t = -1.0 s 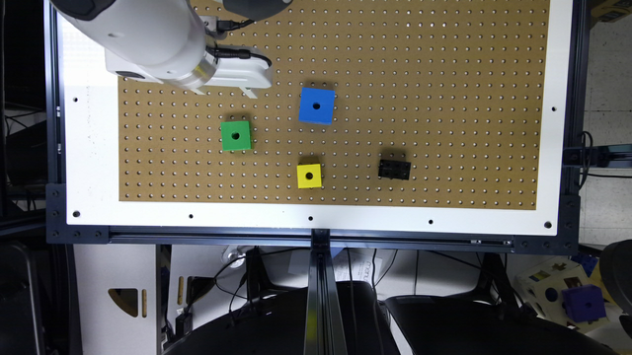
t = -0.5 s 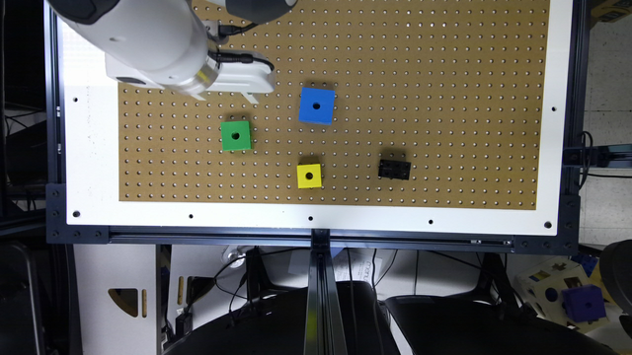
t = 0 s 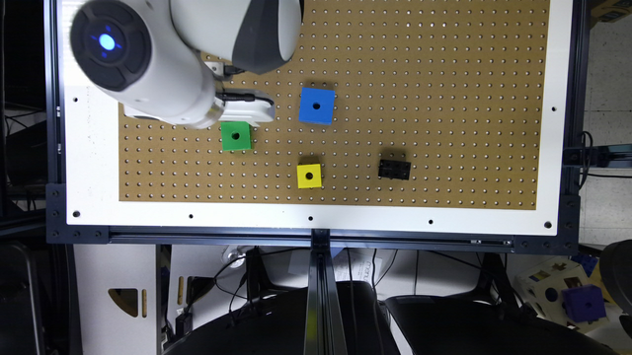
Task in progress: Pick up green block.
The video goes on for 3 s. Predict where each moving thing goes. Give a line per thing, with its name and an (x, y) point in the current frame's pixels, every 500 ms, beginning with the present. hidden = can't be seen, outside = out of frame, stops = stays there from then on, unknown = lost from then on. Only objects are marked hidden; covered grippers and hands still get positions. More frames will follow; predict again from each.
green block: (236, 135) (236, 135) (236, 135) (236, 135) (236, 135) (231, 134) (220, 128)
gripper: (230, 119) (234, 123) (238, 136) (239, 140) (239, 140) (233, 138) (222, 133)

